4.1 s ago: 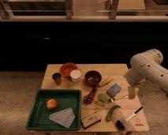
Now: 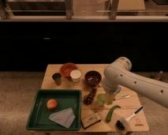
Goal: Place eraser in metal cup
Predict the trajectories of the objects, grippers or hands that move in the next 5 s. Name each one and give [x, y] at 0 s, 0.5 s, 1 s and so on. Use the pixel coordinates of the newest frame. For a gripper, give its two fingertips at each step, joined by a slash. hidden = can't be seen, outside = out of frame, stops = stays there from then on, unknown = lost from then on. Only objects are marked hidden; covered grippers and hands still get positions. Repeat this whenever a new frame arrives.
rectangular whiteboard eraser: [91, 120] [91, 120] [91, 120] [91, 119] [91, 118] [91, 117] [91, 116] [91, 115] [91, 115] [91, 114] [91, 113]
robot's right gripper: [107, 103]/[101, 84] [104, 102]/[98, 83] [101, 100]/[95, 82] [100, 107]/[94, 89] [100, 116]/[92, 97] [99, 123]/[90, 104] [98, 125]/[90, 107] [97, 126]/[90, 107] [96, 123]/[91, 107] [95, 115]/[94, 111] [97, 110]/[96, 109]

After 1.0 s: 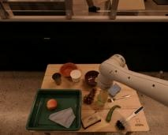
rectangular whiteboard eraser: [91, 120] [91, 119] [91, 118] [91, 117] [91, 116] [91, 115] [91, 115] [91, 114] [91, 113] [91, 112] [91, 111]
robot's right gripper: [101, 100]/[95, 82] [100, 107]/[94, 89] [100, 116]/[92, 97] [99, 123]/[90, 104] [98, 125]/[90, 107] [97, 126]/[90, 107] [96, 123]/[91, 107] [95, 115]/[94, 111] [97, 110]/[96, 109] [98, 110]/[96, 103] [99, 112]/[94, 98]

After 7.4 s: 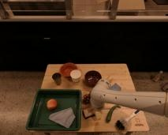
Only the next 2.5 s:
rectangular whiteboard eraser: [92, 111] [92, 111] [92, 111] [93, 114] [93, 116] [94, 118]
robot's right gripper: [96, 118]/[90, 102] [96, 119]/[90, 103] [94, 114]/[92, 108] [94, 112]/[93, 110] [95, 113]/[94, 112] [96, 115]/[96, 114]

